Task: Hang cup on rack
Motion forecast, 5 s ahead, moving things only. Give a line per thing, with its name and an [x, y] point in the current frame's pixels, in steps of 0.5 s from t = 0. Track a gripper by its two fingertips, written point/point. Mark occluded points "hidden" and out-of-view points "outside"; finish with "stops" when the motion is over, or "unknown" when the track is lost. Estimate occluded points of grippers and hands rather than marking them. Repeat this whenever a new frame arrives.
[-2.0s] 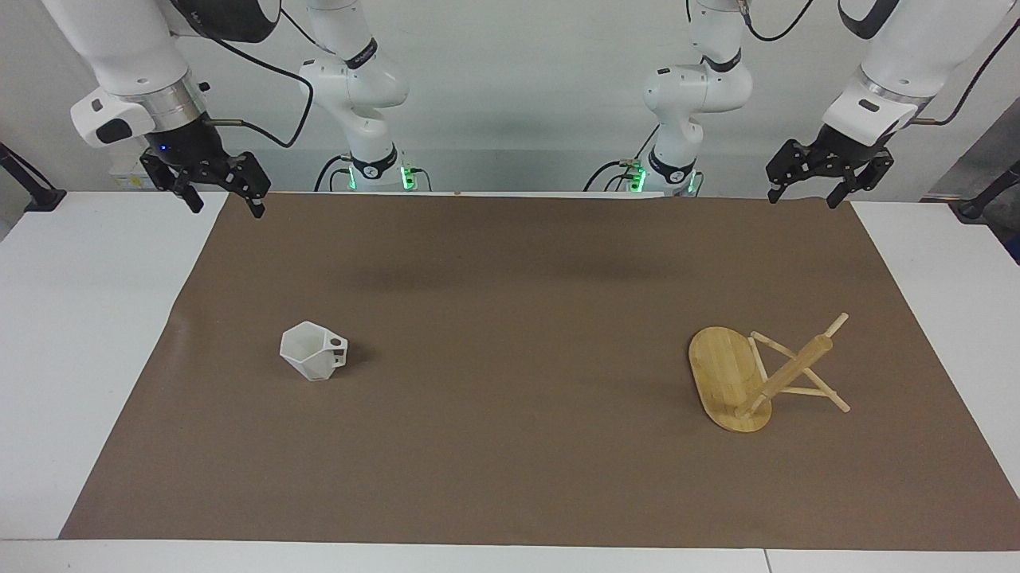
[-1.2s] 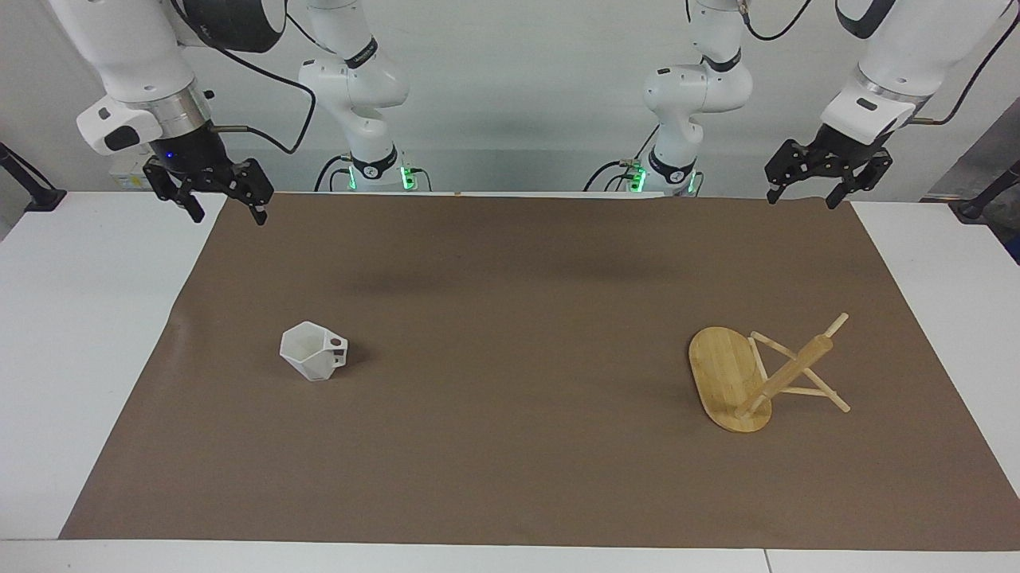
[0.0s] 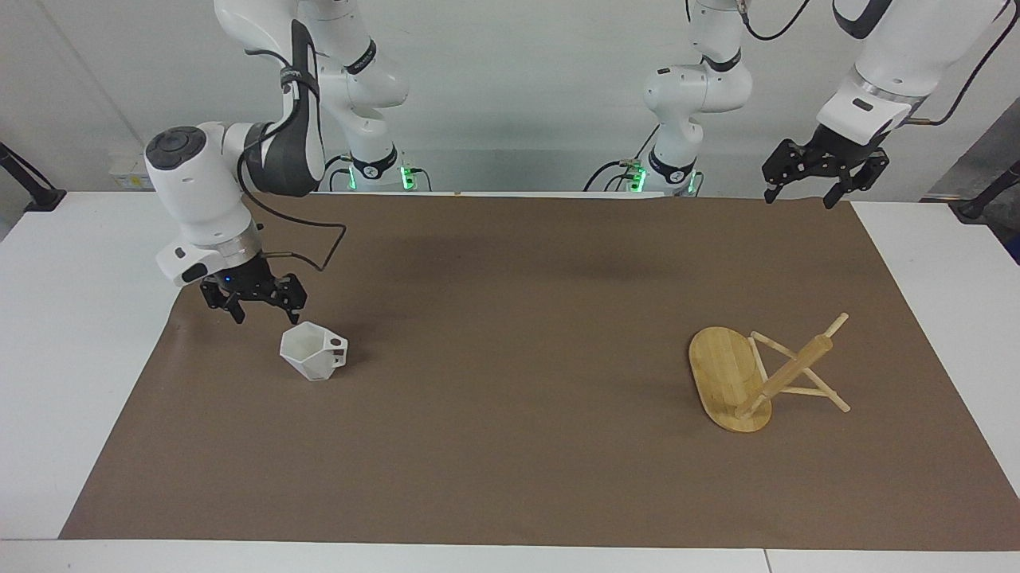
white hexagonal cup: [314, 350] [314, 350] [314, 350] [311, 351] [318, 328] [387, 232] [455, 178] [532, 178] [575, 181] [588, 184] [607, 188]
robot's left gripper: [772, 199]/[827, 203] [771, 198]/[826, 203] [774, 198]/[829, 202] [771, 198]/[827, 203] [769, 197]/[825, 204] [766, 195]/[824, 210] [741, 185]/[792, 218] [721, 190]/[765, 232] [700, 182]/[736, 225] [656, 177]/[689, 220] [635, 178]/[665, 221]
robot's right gripper: [246, 337]/[296, 337] [256, 350]/[304, 350] [273, 356]/[300, 356] [288, 352]/[290, 352] [296, 323]/[298, 323] [355, 245]/[357, 244] [430, 193]/[432, 191] [521, 198]/[523, 197] [550, 199]/[552, 198] [574, 201]/[576, 200] [580, 204]/[582, 203]

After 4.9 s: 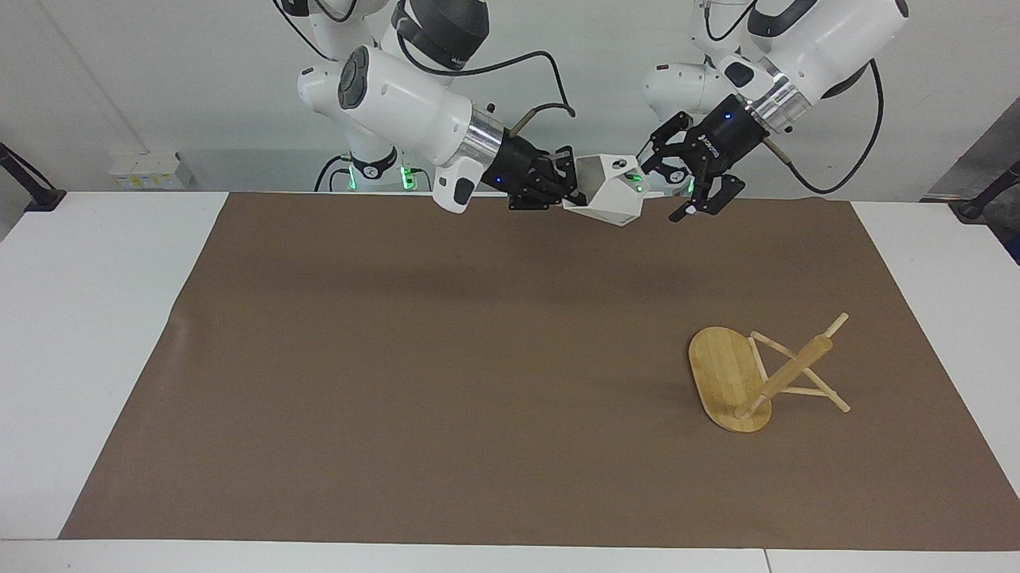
white hexagonal cup: [607, 188] [607, 188] [606, 191] [604, 189] [604, 190] [604, 191] [620, 211] [654, 259] [674, 299] [703, 319] [718, 335]
robot's left gripper: [636, 177]/[666, 220] [617, 188]/[644, 231] [606, 183]/[632, 226] [606, 190]/[626, 224] [605, 190]/[626, 224] [609, 194]/[630, 227] [624, 208]/[651, 239] [650, 242]/[683, 268] [659, 280]/[694, 300] [684, 300]/[721, 315] [691, 316]/[728, 328]
robot's right gripper: [580, 204]/[582, 203] [582, 203]/[584, 202] [581, 206]/[583, 205] [581, 206]/[582, 204] [580, 206]/[584, 204] [562, 214]/[598, 189] [532, 218]/[578, 189] [420, 249]/[474, 233] [250, 246]/[310, 241] [189, 240]/[250, 245] [200, 223]/[257, 229]

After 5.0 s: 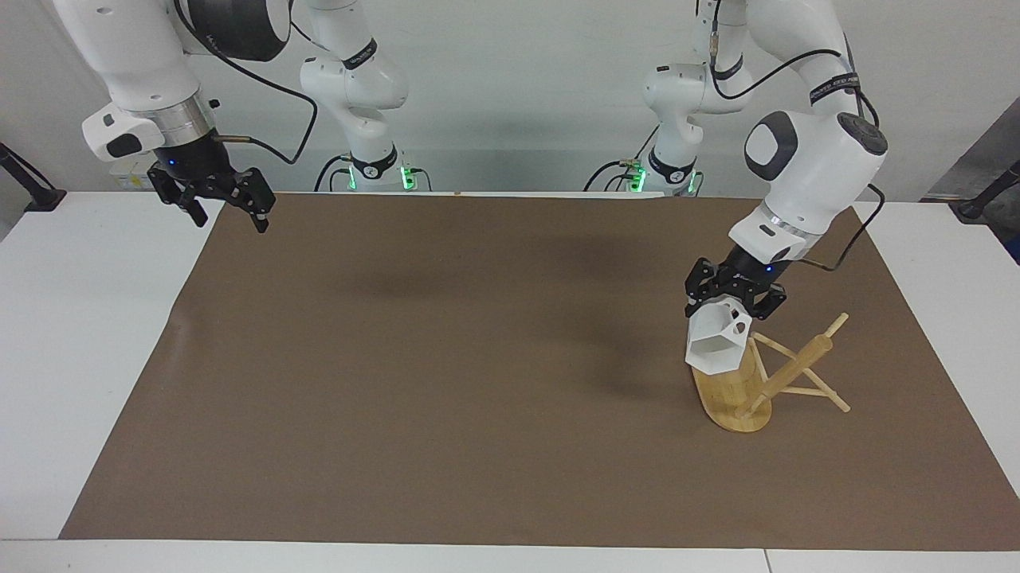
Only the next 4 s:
white hexagonal cup: [719, 336] [735, 343] [745, 347] [752, 358] [767, 380] [762, 374] stops
robot's left gripper: [691, 316]/[728, 328] [701, 324]/[739, 333] [713, 329]/[750, 337] [712, 327]/[748, 332] [717, 326]/[758, 329] [732, 295]/[778, 298] [765, 236]/[819, 238] [773, 214]/[830, 216] [768, 204]/[825, 209]

